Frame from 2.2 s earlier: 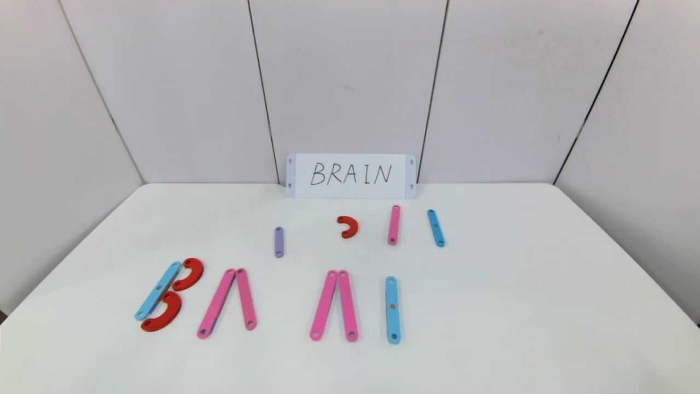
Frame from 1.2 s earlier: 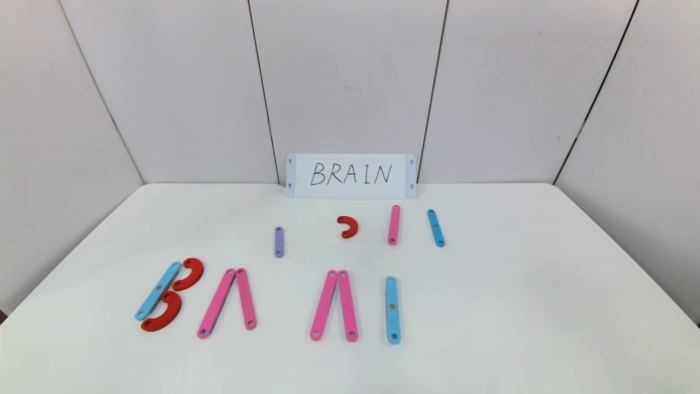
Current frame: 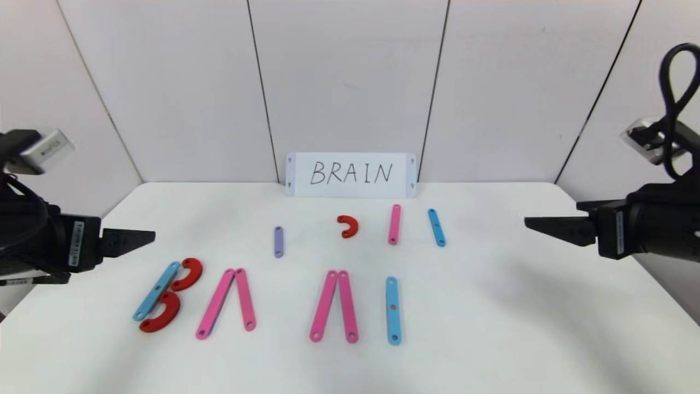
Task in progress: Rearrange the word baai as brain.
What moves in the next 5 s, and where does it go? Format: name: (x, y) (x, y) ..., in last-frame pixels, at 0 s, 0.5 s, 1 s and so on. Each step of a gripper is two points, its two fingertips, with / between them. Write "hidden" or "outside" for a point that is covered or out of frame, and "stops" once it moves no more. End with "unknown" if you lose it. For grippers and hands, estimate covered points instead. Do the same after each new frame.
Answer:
long pink bar: (215, 303) (215, 303) (215, 303) (215, 303) (215, 303) (215, 303) (214, 304) (210, 301) (208, 286) (208, 255) (208, 225)
robot's left gripper: (79, 228)/(147, 234) (122, 254)/(182, 264) (142, 274)/(198, 286) (163, 292)/(215, 306) (182, 292)/(230, 304) (184, 297)/(231, 308) (192, 299)/(225, 307) (206, 301)/(214, 303) (205, 274)/(213, 275) (192, 219)/(199, 219) (202, 215)/(208, 214)
robot's right gripper: (532, 226)/(578, 213) (499, 233)/(541, 220) (493, 239)/(534, 226) (491, 243)/(532, 230) (491, 246)/(531, 233) (490, 249)/(530, 235) (491, 249)/(531, 236) (490, 248)/(531, 235) (490, 249)/(531, 236) (489, 252)/(529, 239) (484, 250)/(524, 237)

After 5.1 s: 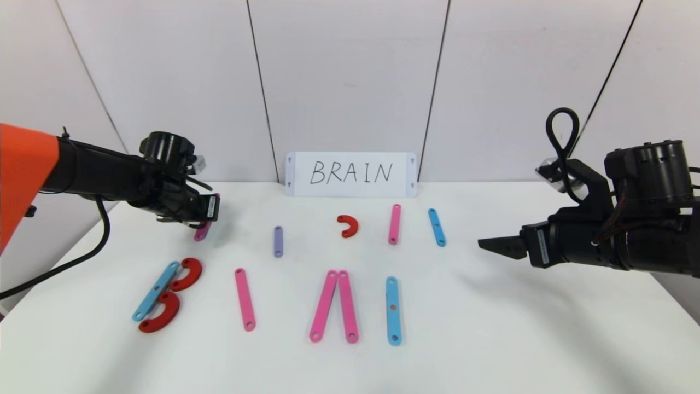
robot's left gripper: (206, 217)/(212, 217) (210, 220)/(219, 220) (199, 223)/(234, 222) (196, 221)/(236, 220) (184, 217)/(230, 213) (193, 257)/(248, 250) (203, 291)/(262, 282) (211, 302)/(266, 290) (216, 306)/(265, 296) (236, 304)/(247, 301) (237, 299)/(245, 298)

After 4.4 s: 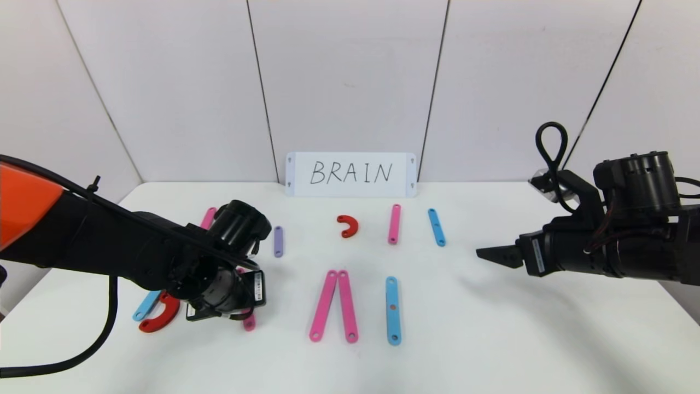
medium pink bar: (245, 299) (243, 297) (253, 260) (277, 222) (322, 212) (354, 217) (364, 229) (367, 238) (369, 244) stops
robot's left gripper: (233, 304)/(250, 300) (237, 302)/(245, 301) (245, 260)/(253, 259) (271, 218)/(278, 217) (323, 213)/(329, 213) (352, 217)/(357, 217) (360, 232)/(366, 232) (363, 239)/(369, 240) (359, 241)/(376, 242) (348, 236)/(387, 240) (321, 220)/(363, 224)
robot's right gripper: (481, 257)/(520, 245) (481, 258)/(520, 245) (480, 259)/(520, 246) (482, 258)/(521, 245) (495, 237)/(535, 230) (500, 237)/(539, 231) (498, 241)/(537, 235) stops

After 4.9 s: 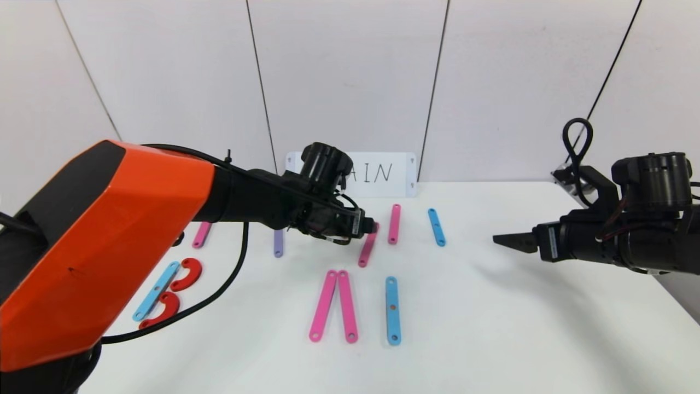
long pink bar: (205, 228) (205, 228) (205, 228) (205, 228) (205, 228) (205, 228) (204, 228) (203, 228) (198, 224) (194, 228) (193, 258)
robot's left gripper: (328, 222)/(369, 226) (272, 212)/(316, 215) (227, 206)/(272, 205) (195, 202)/(240, 201) (169, 212)/(212, 209) (176, 226)/(217, 221) (188, 228)/(212, 225) (202, 228)/(208, 228) (195, 222)/(201, 221) (192, 226)/(199, 226) (190, 256)/(198, 256)

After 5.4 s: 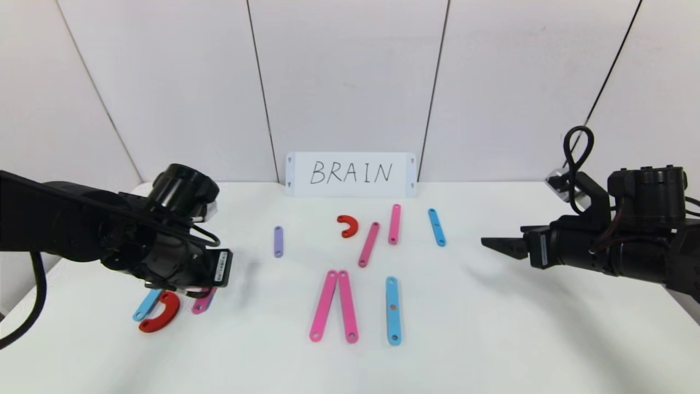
long pink bar: (211, 281) (225, 294) (228, 301) (227, 302) stops
robot's left gripper: (210, 279)/(219, 279) (225, 292)/(233, 292) (226, 299)/(234, 299) (227, 299)/(235, 299) (218, 298)/(243, 298) (205, 298)/(258, 298) (218, 297)/(269, 294) (214, 289)/(266, 285) (216, 256)/(267, 255) (253, 213)/(300, 212) (292, 209)/(336, 210)

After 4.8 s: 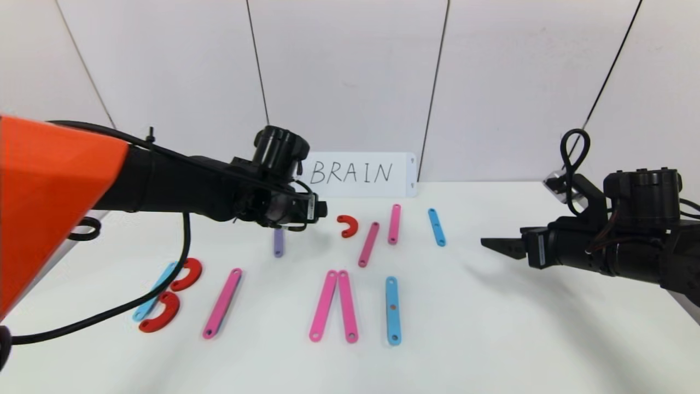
red curved piece: (349, 225) (349, 225) (349, 225) hidden hidden hidden hidden hidden hidden hidden (266, 280)
robot's left gripper: (279, 209)/(324, 210) (307, 209)/(349, 211) (317, 219)/(358, 222) (324, 218)/(363, 221) (323, 220)/(362, 223) (322, 221)/(361, 224) (329, 223)/(353, 225) (337, 224)/(343, 224) (329, 219)/(336, 220) (310, 226)/(317, 227) (276, 267)/(284, 268)

